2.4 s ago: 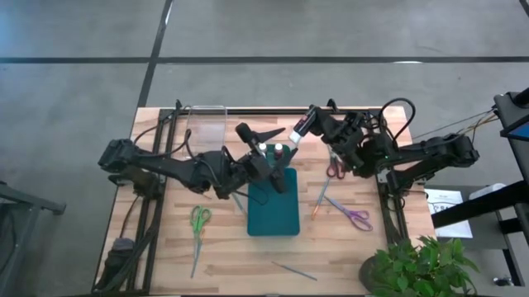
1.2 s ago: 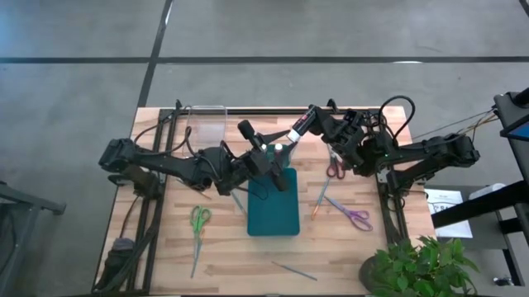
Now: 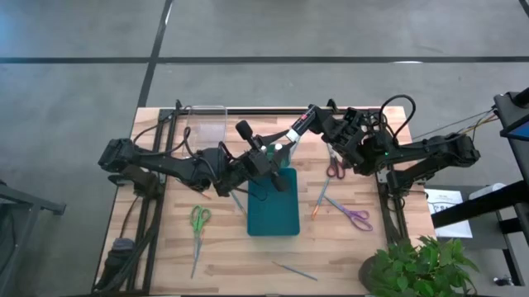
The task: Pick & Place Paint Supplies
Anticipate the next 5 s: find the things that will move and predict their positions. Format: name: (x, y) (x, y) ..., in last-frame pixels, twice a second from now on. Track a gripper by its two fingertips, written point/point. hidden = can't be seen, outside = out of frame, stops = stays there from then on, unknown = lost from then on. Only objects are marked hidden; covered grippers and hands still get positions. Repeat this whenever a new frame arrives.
black paint bottle with white cap: (302, 124) (302, 120) (279, 97) (273, 124) (267, 151) (270, 163) (275, 159) hidden hidden hidden hidden
robot's left gripper: (289, 127)/(294, 135) (287, 126)/(292, 133) (266, 108)/(272, 115) (235, 121)/(238, 130) (253, 149)/(253, 156) (260, 161)/(260, 167) (269, 153)/(270, 159) (271, 153)/(273, 158) (272, 151)/(275, 155) stops
robot's right gripper: (315, 113)/(309, 110) (318, 115)/(306, 111) (318, 123)/(301, 117) (328, 137)/(307, 131) (338, 149)/(318, 139) (342, 157)/(323, 147) stops

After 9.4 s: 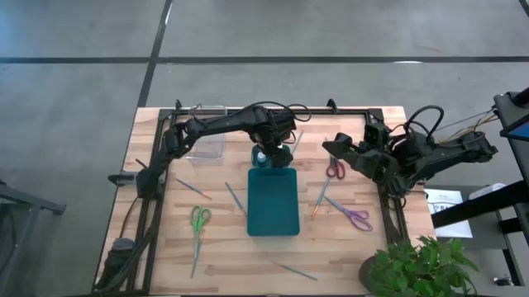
robot's left gripper: (271, 155)/(279, 163) (270, 155)/(278, 163) (264, 153)/(270, 161) (231, 175)/(231, 186) (203, 209)/(201, 223) (203, 213)/(207, 224) (196, 223)/(203, 228) (198, 224)/(204, 226) (204, 215)/(209, 217) (207, 217)/(213, 219) (209, 220)/(214, 222)
robot's right gripper: (341, 155)/(323, 145) (342, 155)/(323, 144) (343, 155)/(324, 144) (347, 154)/(327, 142) stops

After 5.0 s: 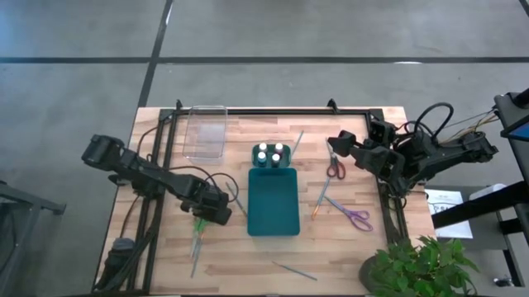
green-handled scissors: (198, 228) (201, 231) (197, 229) (201, 204) (206, 179) (206, 159) (205, 139) (204, 131) (205, 133) (215, 137) (215, 137)
robot's left gripper: (209, 220)/(214, 222) (209, 219)/(211, 220) (208, 217)/(208, 218) (216, 216)/(216, 216) (219, 173)/(219, 173) (215, 131)/(215, 131) (213, 108)/(213, 108) (209, 118)/(210, 118) (210, 120)/(212, 120) (211, 117)/(216, 118) (224, 107)/(226, 109)
robot's right gripper: (349, 150)/(329, 140) (349, 150)/(329, 140) (349, 152)/(329, 141) (349, 152)/(329, 142) (349, 152)/(329, 141) (349, 152)/(329, 141) (348, 153)/(328, 141) (343, 153)/(325, 142) (342, 151)/(325, 140) (341, 149)/(325, 138) (327, 150)/(315, 139)

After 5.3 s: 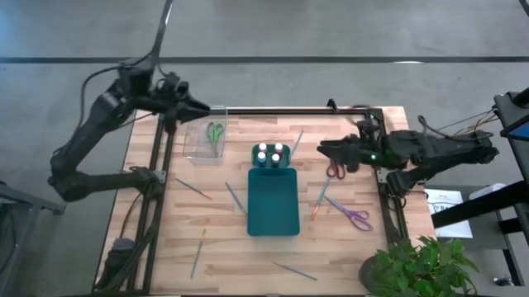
red-handled scissors: (334, 163) (334, 163) (334, 163) (334, 163) (334, 163) (334, 163) (334, 162) (334, 162) (324, 157) (313, 152) (301, 147)
robot's left gripper: (211, 109)/(210, 114) (198, 102)/(197, 108) (198, 102)/(197, 107) (198, 100)/(197, 105) (198, 96)/(197, 101) (198, 96)/(197, 101) (198, 96)/(197, 101) (198, 96)/(197, 101) (198, 97)/(197, 101) (198, 97)/(197, 101) (202, 104)/(200, 110)
robot's right gripper: (317, 149)/(320, 144) (319, 149)/(338, 146) (321, 149)/(338, 144) (321, 154)/(338, 151) (323, 155)/(339, 152) (321, 154)/(337, 151) (321, 153)/(331, 152) (327, 158)/(332, 157) (328, 158)/(329, 158) (323, 151)/(324, 151) (300, 136)/(301, 136)

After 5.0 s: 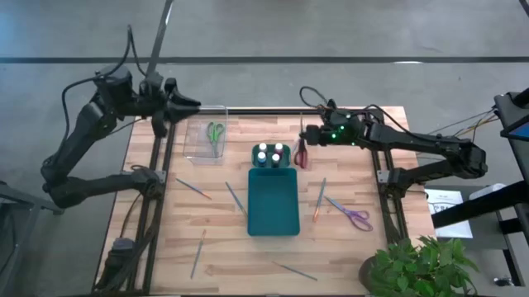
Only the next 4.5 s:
red-handled scissors: (301, 147) (297, 138) (293, 129) (292, 125) (293, 125) (293, 123) (294, 120) (293, 112) (291, 103) (290, 96)
robot's left gripper: (202, 104)/(200, 110) (227, 115)/(229, 124) (268, 126)/(272, 141) (280, 131)/(286, 143) (286, 132)/(293, 141) (289, 135)/(290, 137) (288, 132)/(289, 133) (286, 127)/(287, 127) (286, 119)/(287, 120) (274, 108)/(275, 109)
robot's right gripper: (300, 136)/(301, 136) (294, 115)/(294, 115) (295, 113)/(295, 113) (295, 111)/(296, 111) (296, 110)/(296, 110) (296, 109)/(296, 109) (295, 110)/(296, 110) (295, 108)/(298, 106) (297, 108)/(301, 104) (299, 106)/(303, 102)

